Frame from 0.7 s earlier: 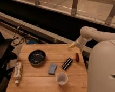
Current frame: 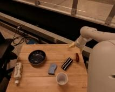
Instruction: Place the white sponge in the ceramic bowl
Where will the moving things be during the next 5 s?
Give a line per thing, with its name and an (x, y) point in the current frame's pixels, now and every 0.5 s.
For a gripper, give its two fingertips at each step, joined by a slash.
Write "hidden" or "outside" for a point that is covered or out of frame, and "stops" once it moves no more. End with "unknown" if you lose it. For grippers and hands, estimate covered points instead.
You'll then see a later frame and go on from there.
robot's right gripper: (69, 49)/(80, 53) (69, 49)/(80, 53) (69, 49)/(80, 53) (67, 49)/(79, 53) (65, 49)/(76, 53) (64, 50)/(75, 53) (62, 51)/(74, 53) (61, 51)/(73, 53) (59, 52)/(71, 53) (57, 53)/(70, 53) (56, 54)/(68, 54)

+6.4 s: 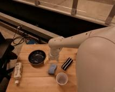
light blue sponge: (52, 69) (52, 69) (52, 69) (52, 69) (52, 69) (52, 69) (52, 69) (53, 69) (51, 68) (47, 64) (42, 58)
robot's right gripper: (46, 64)/(58, 62) (47, 65)/(59, 64) (47, 67)/(59, 66) (48, 68)/(59, 67) (48, 69)/(60, 68) (48, 69)/(60, 68) (49, 69)/(60, 69) (51, 69)/(58, 69) (53, 67)/(54, 67) (48, 63)/(49, 62) (44, 57)/(46, 57)

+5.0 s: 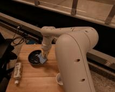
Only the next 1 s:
light blue sponge: (42, 58) (37, 55) (37, 55)
robot's right gripper: (44, 57)/(46, 57) (40, 53)/(41, 53) (36, 54)/(43, 53)

